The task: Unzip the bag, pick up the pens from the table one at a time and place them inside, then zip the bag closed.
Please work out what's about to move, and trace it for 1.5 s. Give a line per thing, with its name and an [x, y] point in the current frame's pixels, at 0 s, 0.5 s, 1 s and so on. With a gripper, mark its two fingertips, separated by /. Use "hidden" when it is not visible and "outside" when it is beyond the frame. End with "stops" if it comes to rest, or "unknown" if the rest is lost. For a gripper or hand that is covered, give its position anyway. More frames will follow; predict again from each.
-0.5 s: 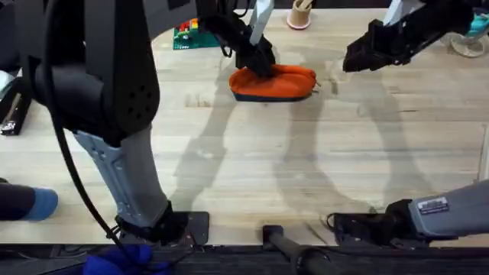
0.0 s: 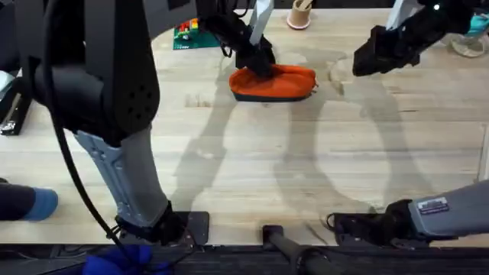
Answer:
robot's left gripper: [277, 70]/[277, 70] [277, 70]/[277, 70] [274, 55]/[276, 68] [248, 28]/[263, 59]
robot's right gripper: [357, 71]/[357, 71] [367, 74]/[367, 74] [352, 67]/[386, 75] [364, 42]/[403, 51]

